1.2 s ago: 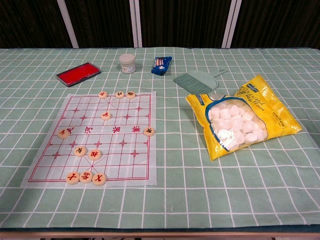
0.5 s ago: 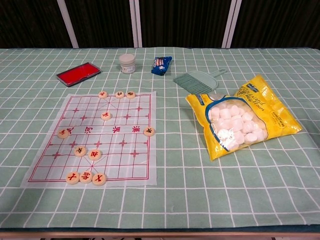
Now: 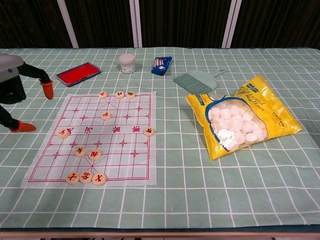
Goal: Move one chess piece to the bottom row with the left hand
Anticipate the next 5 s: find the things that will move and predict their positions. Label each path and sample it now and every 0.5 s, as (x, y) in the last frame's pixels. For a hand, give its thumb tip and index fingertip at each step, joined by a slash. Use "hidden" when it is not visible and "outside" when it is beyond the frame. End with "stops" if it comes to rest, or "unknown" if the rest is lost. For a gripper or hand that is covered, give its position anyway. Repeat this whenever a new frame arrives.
round wooden chess piece with red character: (94, 155) (94, 155) (94, 155) (94, 155) (94, 155) (94, 154) (96, 151) (107, 148) (115, 165) (113, 172) (113, 176)
gray robot hand with orange fingertips: (35, 128)/(50, 98) (81, 150)/(91, 128) (87, 156)/(96, 138) (91, 161)/(98, 144) (92, 163)/(99, 147) (93, 160)/(99, 148) (96, 157)/(100, 146) (107, 154)/(112, 143) (114, 171)/(120, 159) (113, 179)/(119, 167) (112, 182)/(119, 170)

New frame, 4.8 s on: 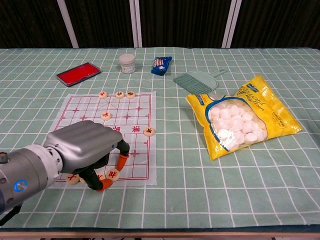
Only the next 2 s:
gray robot hand with orange fingertips: (112, 182)/(118, 170) (111, 183)/(119, 171) (114, 178)/(128, 157) (71, 157)/(101, 94) outside

